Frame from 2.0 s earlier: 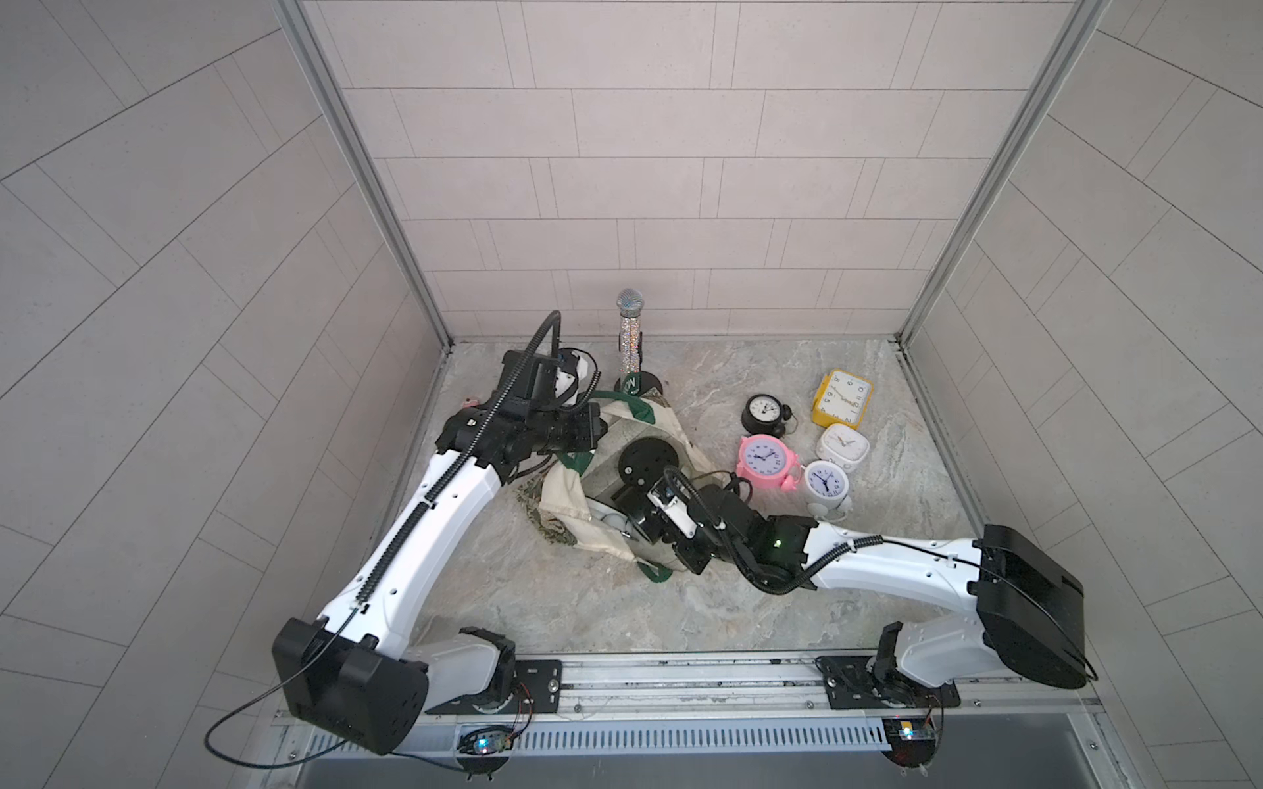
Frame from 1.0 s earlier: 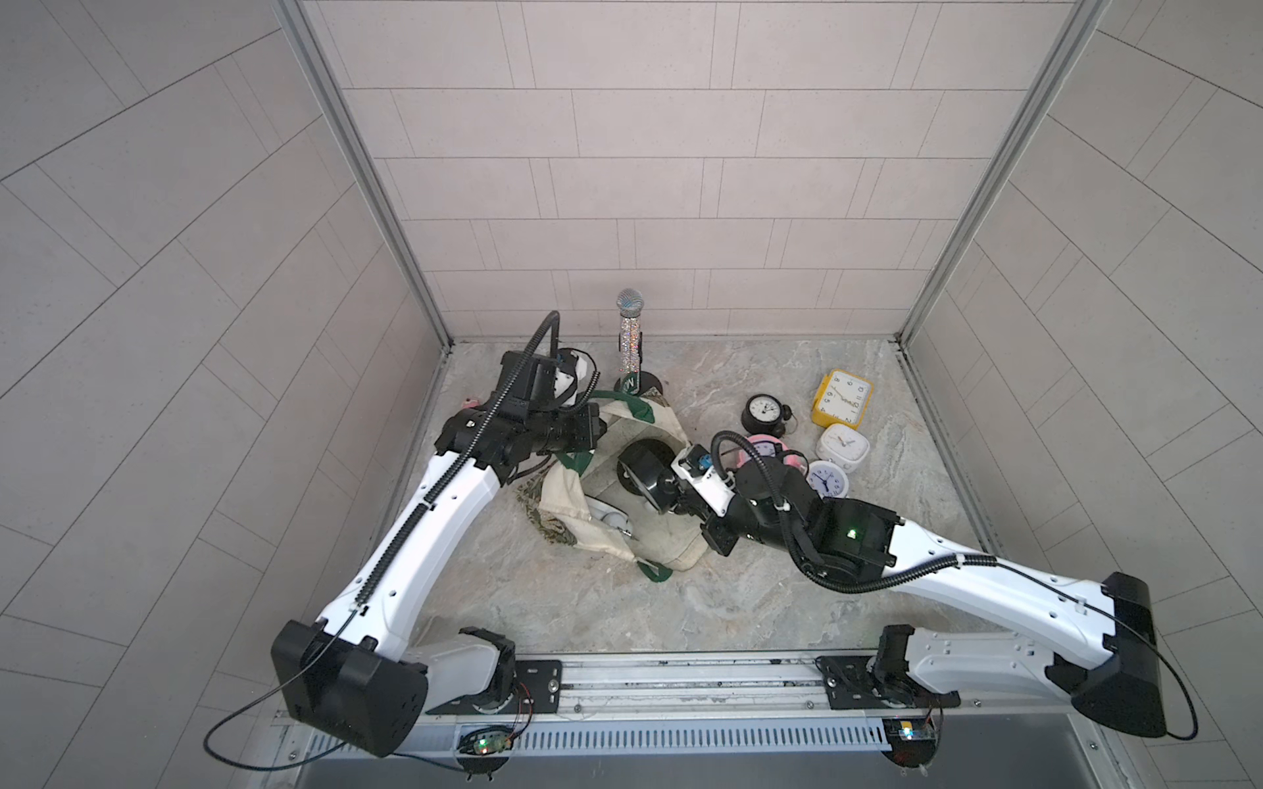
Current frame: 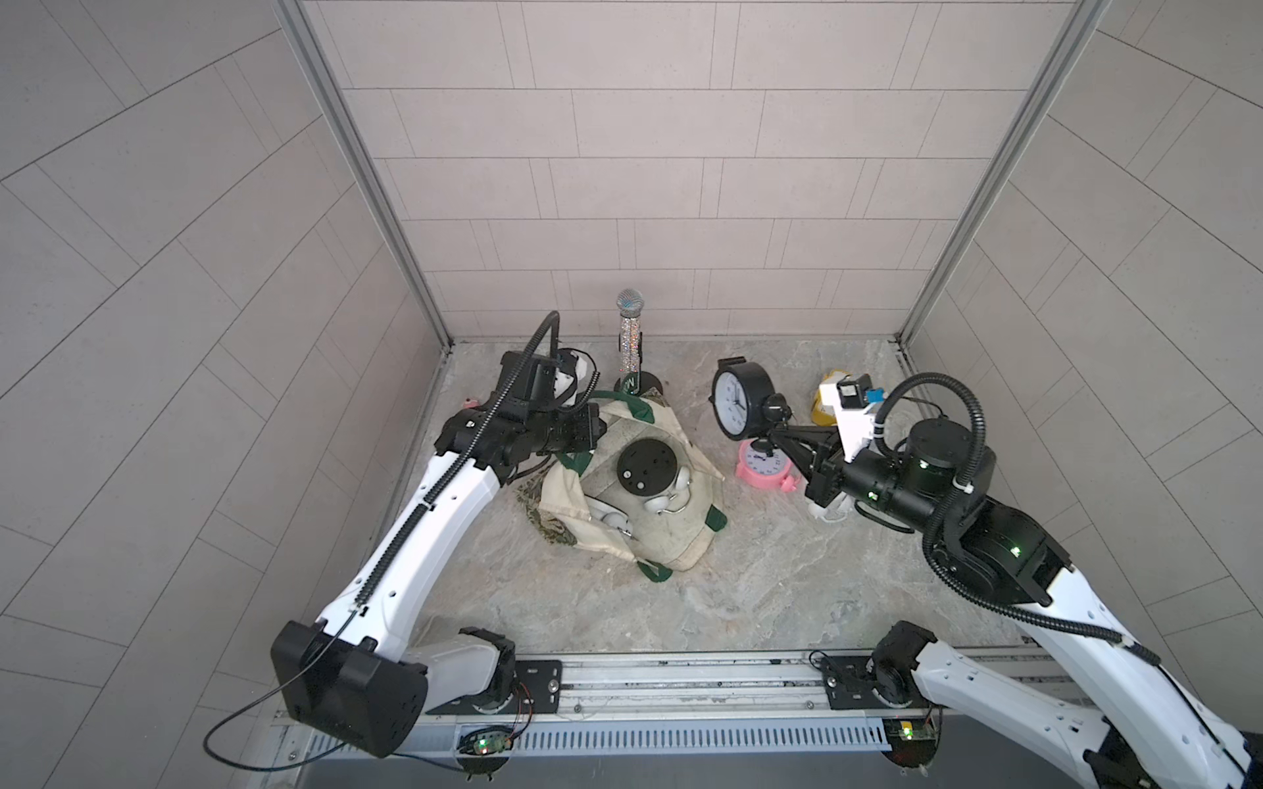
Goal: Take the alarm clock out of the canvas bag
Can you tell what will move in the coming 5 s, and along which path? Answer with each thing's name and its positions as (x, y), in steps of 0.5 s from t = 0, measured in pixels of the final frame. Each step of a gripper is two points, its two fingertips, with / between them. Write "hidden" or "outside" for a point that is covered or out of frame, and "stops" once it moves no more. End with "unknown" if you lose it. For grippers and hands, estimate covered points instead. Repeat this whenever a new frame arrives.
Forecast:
large black alarm clock: (746, 400) (807, 438) (804, 511) (785, 510) (763, 508) (755, 505) (765, 503) (772, 504) (773, 508) (775, 511) (765, 519)
right gripper: (774, 426)/(770, 438) (821, 445)/(815, 457) (815, 495)/(812, 511) (797, 496)/(795, 510) (778, 493)/(776, 508) (771, 491)/(768, 507) (783, 491)/(780, 506) (791, 491)/(788, 505) (791, 493)/(789, 507) (798, 497)/(795, 510) (799, 540)/(794, 550)

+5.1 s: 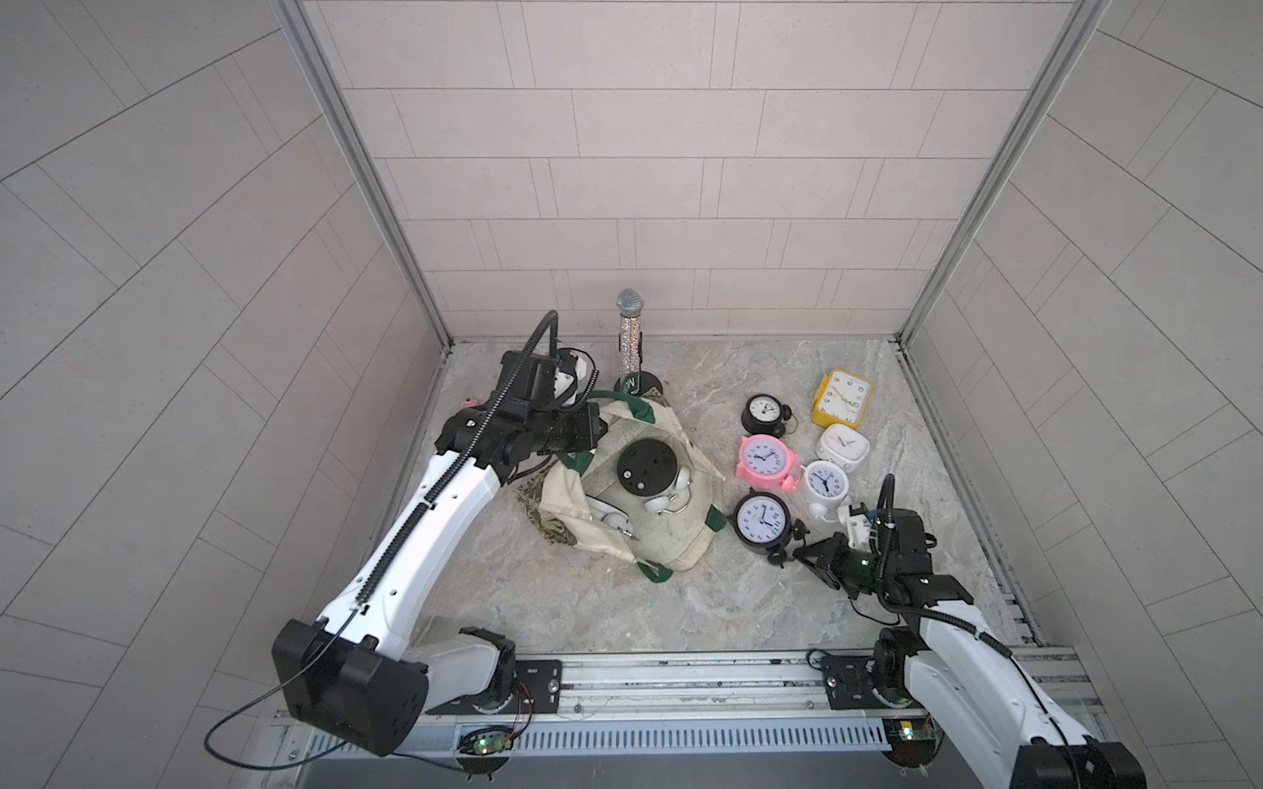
right gripper: (799, 546)/(793, 556) (799, 543)/(792, 553) (796, 527)/(793, 541) (780, 505)/(776, 517) (714, 514)/(704, 531) (662, 525)/(654, 543) (631, 515)/(625, 533) (625, 502)/(617, 522) (623, 498)/(615, 517) (628, 492)/(620, 509) (639, 468)/(632, 486)

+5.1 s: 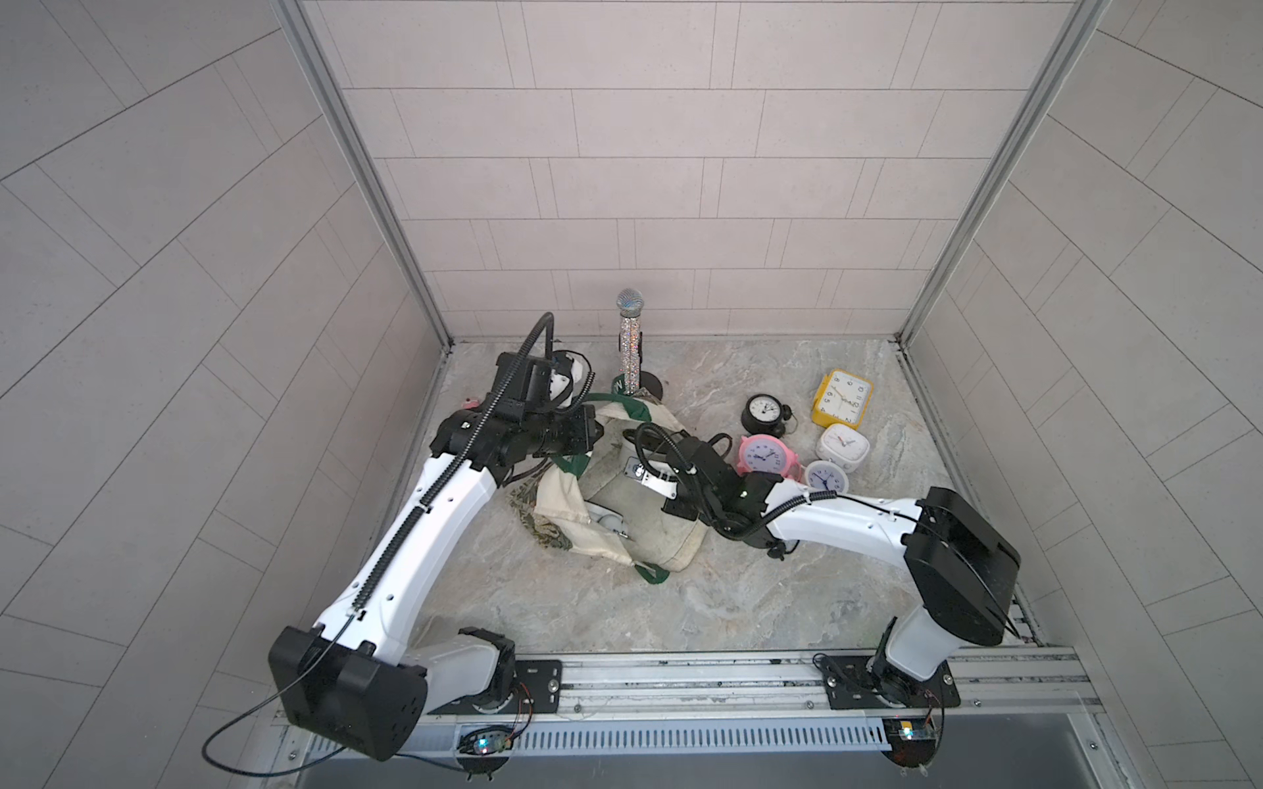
white twin-bell alarm clock: (647, 458) (639, 467) (643, 477) (636, 483) (631, 487) (628, 490) (630, 489) (645, 489) (657, 494) (654, 494) (643, 501)
right gripper: (641, 462)/(635, 479) (645, 454)/(639, 471) (649, 456)/(641, 473) (646, 461)/(640, 480) (645, 468)/(640, 486) (645, 475)/(641, 492) (652, 480)/(647, 496) (671, 484)/(665, 499) (689, 490)/(683, 504) (684, 496)/(678, 509) (664, 505)/(658, 519)

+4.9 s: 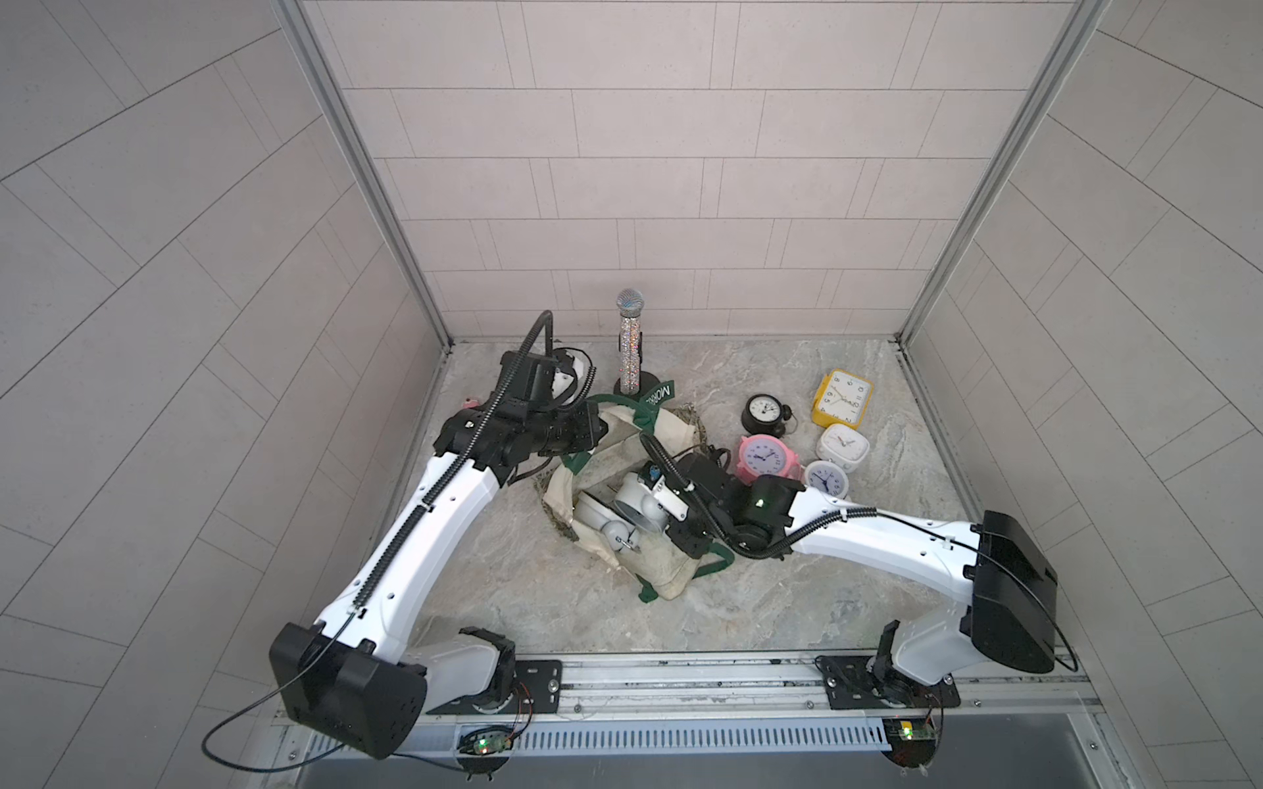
white twin-bell alarm clock: (643, 501) (641, 501) (637, 503) (634, 505) (635, 503) (656, 481) (749, 408) (838, 406) (903, 449) (893, 464) (886, 465)
right gripper: (665, 505)/(659, 519) (659, 507)/(653, 521) (655, 508)/(649, 522) (653, 509)/(647, 523) (658, 509)/(652, 523) (693, 492)/(687, 504) (779, 436)/(774, 448) (843, 436)/(835, 448) (882, 470)/(872, 481) stops

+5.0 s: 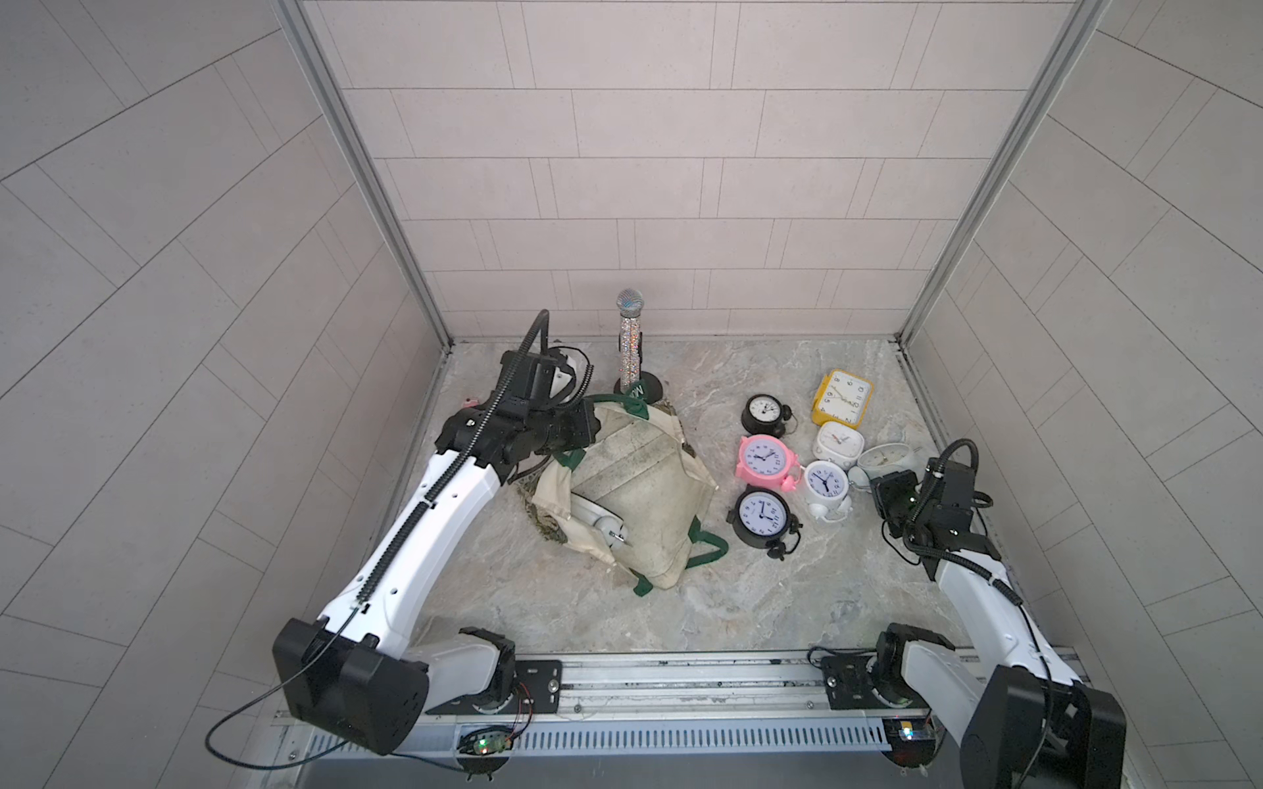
right gripper: (878, 475)/(868, 483) (882, 483)/(870, 491) (882, 481)/(864, 485) (898, 432)/(878, 432) (772, 396)/(774, 414) (687, 467)/(681, 479) (636, 530)/(623, 546) (626, 533)/(617, 549) (621, 533)/(614, 549) (626, 529)/(620, 542) (643, 517)/(637, 531)

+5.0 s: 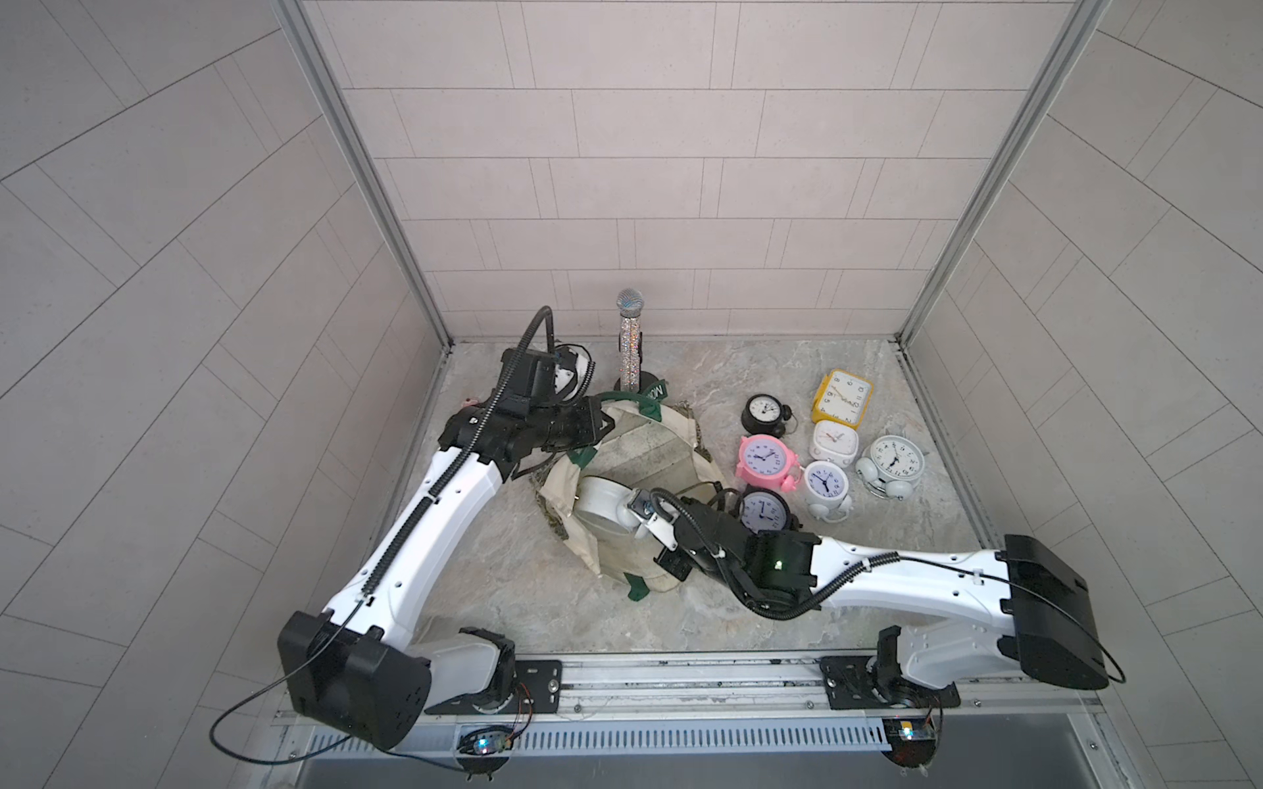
cream canvas bag with green handles: (629, 493) (628, 489) (624, 489) (624, 497) (629, 489) (626, 467) (631, 458) (616, 456) (603, 452) stops
white twin-bell alarm clock: (612, 507) (634, 481) (702, 433) (756, 420) (781, 428) (786, 443) (790, 448) (800, 454) (826, 474) (834, 486) (841, 499)
left gripper: (614, 420)/(612, 428) (610, 418)/(608, 426) (600, 420)/(599, 428) (608, 422)/(606, 430) (605, 407)/(603, 415) (597, 389)/(595, 397) (594, 387)/(591, 395) (563, 398)/(560, 416) (539, 383)/(534, 421) (521, 384)/(504, 418) (513, 389)/(497, 416)
right gripper: (643, 517)/(637, 531) (675, 493)/(669, 507) (743, 453)/(738, 465) (795, 446)/(789, 456) (818, 454)/(812, 466) (821, 463)/(815, 475) (819, 462)/(813, 473) (826, 465)/(820, 475) (846, 482)/(840, 492) (851, 493)/(845, 503) (855, 501)/(849, 511)

